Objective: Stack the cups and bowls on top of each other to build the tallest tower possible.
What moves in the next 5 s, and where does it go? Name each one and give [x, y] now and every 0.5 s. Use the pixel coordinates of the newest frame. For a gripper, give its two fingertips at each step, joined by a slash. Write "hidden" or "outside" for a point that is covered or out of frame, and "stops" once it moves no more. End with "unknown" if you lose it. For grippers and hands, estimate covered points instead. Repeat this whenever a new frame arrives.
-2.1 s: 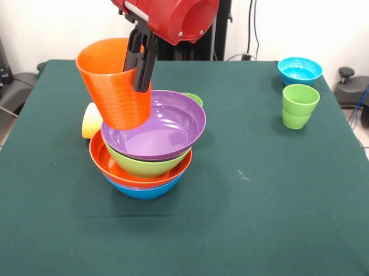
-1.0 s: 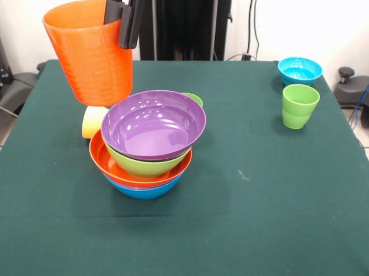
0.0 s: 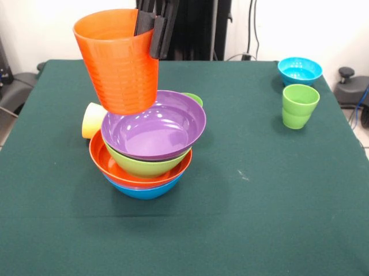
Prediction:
orange cup: [118, 60] [120, 64] [118, 75] [120, 87] [124, 89] [130, 89] [133, 89] [136, 91] [141, 98] [144, 108] [146, 109]
gripper: [149, 55]/[149, 55] [150, 59]/[150, 59] [148, 69]/[148, 69] [149, 85]/[149, 85] [156, 87]/[156, 87] [161, 87]/[161, 87] [163, 88]/[163, 88] [167, 88]/[167, 88] [170, 99]/[170, 99] [172, 112]/[172, 112] [172, 113]/[172, 113]

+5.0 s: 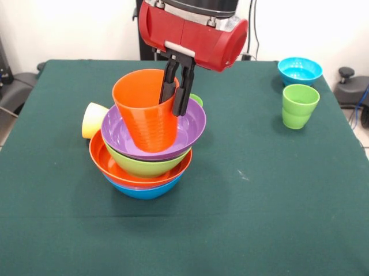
orange cup: [146, 109] [148, 107] [154, 113] [180, 199] hidden hidden hidden hidden hidden hidden hidden
gripper: [172, 113]/[172, 113] [173, 113]/[173, 113] [173, 106]/[173, 106] [187, 106]/[160, 94] [187, 104]/[160, 92] [186, 105]/[159, 92] [184, 106]/[157, 93] [186, 106]/[160, 93] [190, 106]/[163, 93] [215, 106]/[187, 94] [257, 103]/[227, 93]

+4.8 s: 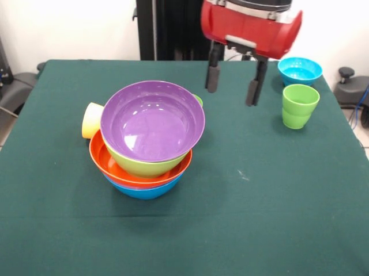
gripper: [243, 105]/[214, 94] [277, 99]/[247, 89] [279, 106]/[251, 95] [269, 116]/[243, 105] [262, 109]/[239, 99] [273, 93]/[251, 84] [281, 90]/[260, 81] [277, 90]/[257, 81] [278, 83]/[259, 75] [290, 79]/[271, 71] [294, 79]/[275, 71]

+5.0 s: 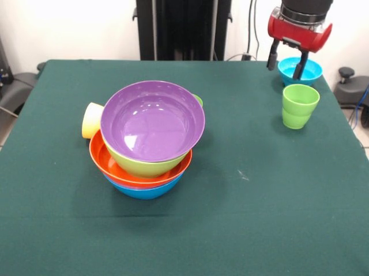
gripper: [294, 79]/[275, 71] [311, 76]/[292, 68] [325, 74]/[305, 67] [313, 90]/[294, 82] [300, 103]/[282, 95] [298, 99]/[281, 91] [302, 87]/[285, 79] [292, 82]/[276, 74] [291, 74]/[276, 66] [293, 69]/[279, 61] [300, 67]/[286, 59]

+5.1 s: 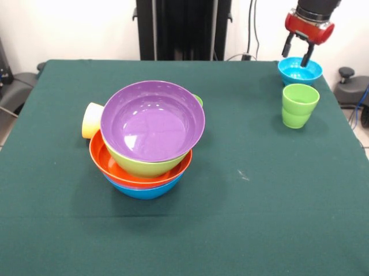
small light blue bowl: [300, 72] [300, 72] [300, 72] [300, 72] [300, 72] [299, 73] [298, 74] [295, 74] [291, 73] stops
gripper: [301, 66]/[287, 59] [307, 64]/[293, 57] [311, 64]/[297, 56] [313, 70]/[299, 64] [308, 78]/[294, 72] [303, 83]/[289, 77] [301, 87]/[288, 81] [298, 85]/[284, 79] [288, 73]/[274, 68] [272, 70]/[258, 64] [276, 62]/[263, 56]

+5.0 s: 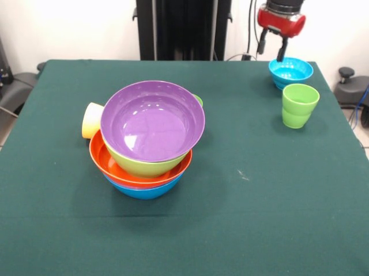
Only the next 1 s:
gripper: [275, 63]/[261, 57] [292, 51]/[277, 45] [298, 48]/[284, 41]

